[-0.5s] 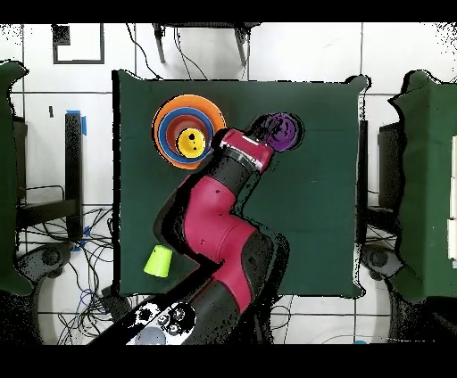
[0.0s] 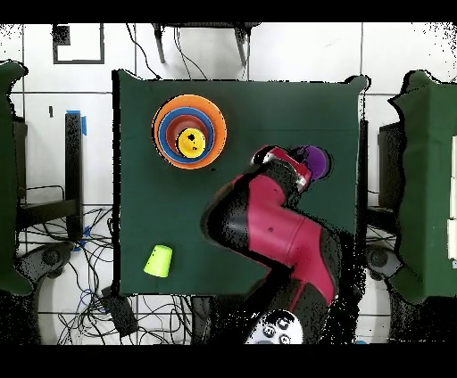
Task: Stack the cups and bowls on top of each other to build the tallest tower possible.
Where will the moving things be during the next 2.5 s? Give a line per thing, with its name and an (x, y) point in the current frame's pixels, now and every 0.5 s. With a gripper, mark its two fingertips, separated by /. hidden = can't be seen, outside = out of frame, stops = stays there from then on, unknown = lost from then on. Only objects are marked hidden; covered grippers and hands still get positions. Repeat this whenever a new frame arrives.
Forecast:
purple cup: (310, 163) (306, 164) (290, 152) (273, 148) (256, 146) (247, 145)
gripper: (304, 148)/(304, 148) (300, 150)/(300, 150) (283, 140)/(283, 140) (265, 136)/(265, 136) (249, 134)/(249, 134) (235, 134)/(235, 134)

